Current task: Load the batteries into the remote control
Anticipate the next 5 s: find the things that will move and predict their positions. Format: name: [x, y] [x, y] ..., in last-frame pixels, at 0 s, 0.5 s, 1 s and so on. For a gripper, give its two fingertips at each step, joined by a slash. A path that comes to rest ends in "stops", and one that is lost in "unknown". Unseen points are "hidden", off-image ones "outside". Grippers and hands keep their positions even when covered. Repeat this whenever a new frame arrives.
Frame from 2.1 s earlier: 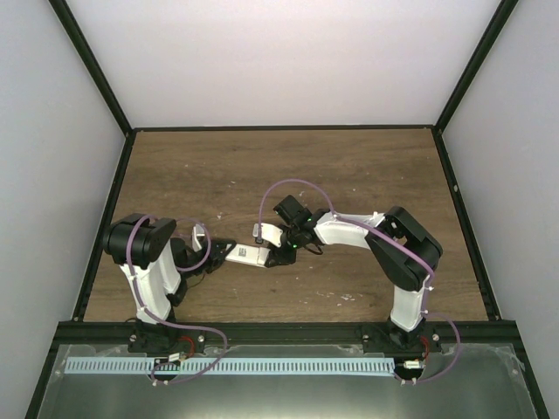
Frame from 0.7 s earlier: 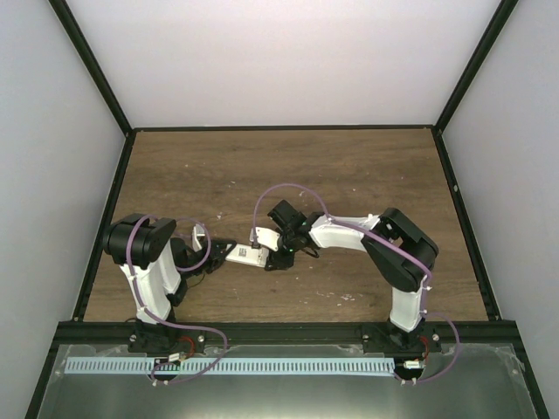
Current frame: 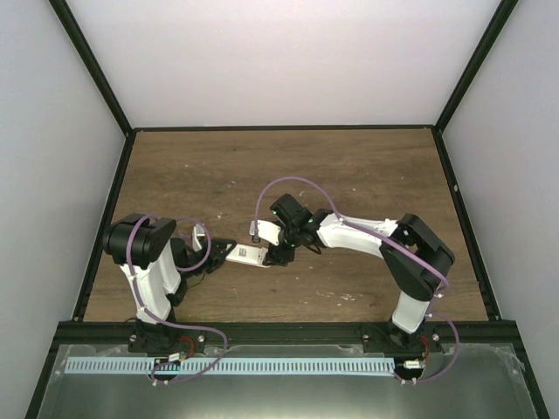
robot's right gripper: [264, 262]/[267, 240] [267, 259]/[271, 237] [263, 253]/[268, 232] [262, 256]/[267, 240] [257, 257]/[260, 245] [262, 244]/[269, 231] [272, 263]/[280, 259] [267, 265]/[275, 261] [264, 262]/[271, 260] stops

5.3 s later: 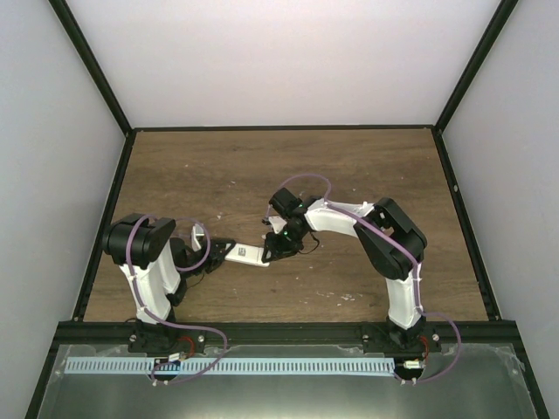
white remote control: [246, 254] [245, 252] [242, 250] [240, 249] [238, 247] [237, 246] [235, 244] [235, 244] [237, 244] [244, 250] [246, 253]
robot's left gripper: [234, 244]/[235, 242] [232, 242]/[233, 240] [230, 242]/[231, 240] [227, 238]/[228, 236] [225, 236]/[226, 234] [225, 236]/[225, 234] [222, 234]/[223, 232] [222, 233]/[222, 231] [224, 233]/[225, 232] [232, 239]/[233, 237] [233, 241]/[234, 239]
robot's right gripper: [266, 259]/[275, 258] [266, 257]/[269, 256] [264, 257]/[267, 257] [261, 256]/[263, 256] [257, 254]/[261, 254] [257, 254]/[260, 254] [254, 252]/[257, 252] [255, 252]/[257, 252] [257, 250]/[263, 249] [267, 254]/[275, 253] [268, 254]/[274, 253]

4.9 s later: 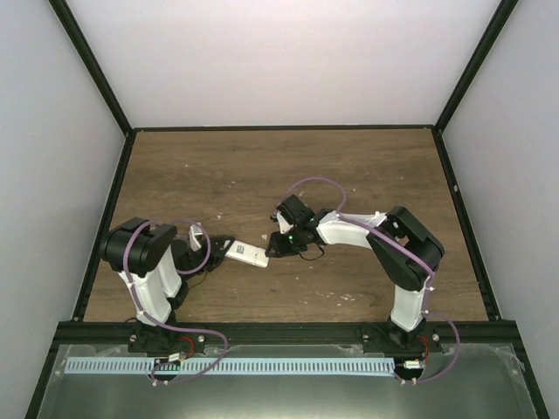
white remote control: [246, 253] [246, 253] [246, 255] [250, 252] [254, 250] [255, 248] [255, 247] [256, 248] [257, 250] [256, 251] [265, 247]
robot's left gripper: [233, 241]/[234, 239] [233, 241]/[234, 239] [234, 242]/[235, 240] [239, 241]/[239, 239] [244, 234]/[243, 232] [243, 221]/[243, 220] [246, 231]/[246, 229] [247, 231]/[247, 229] [248, 232]/[248, 230] [248, 232]/[248, 231] [230, 232]/[232, 224]
robot's right gripper: [268, 254]/[275, 253] [262, 252]/[267, 251] [264, 251]/[271, 249] [266, 223]/[279, 220] [275, 228]/[286, 223] [272, 231]/[282, 228] [271, 237]/[280, 235] [262, 252]/[268, 251] [262, 254]/[264, 253] [262, 256]/[263, 256] [265, 256]/[267, 255]

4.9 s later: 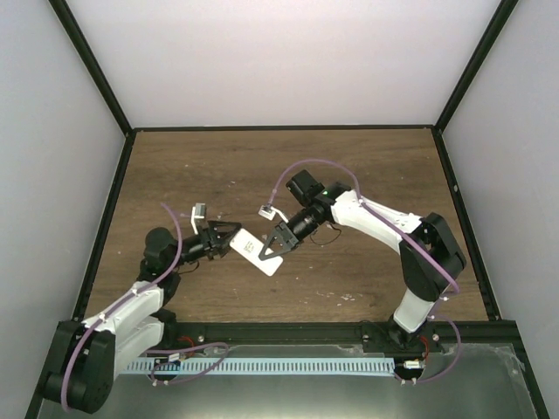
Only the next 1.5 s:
white remote control: [256, 251] [288, 234] [280, 237] [270, 243]
robot's left gripper: [242, 234]/[242, 226] [215, 232]/[224, 224] [214, 238]/[224, 230] [214, 241]/[224, 232]
robot's right gripper: [262, 257]/[263, 257] [289, 240]/[292, 238] [288, 233]/[291, 231] [272, 242]/[292, 225]

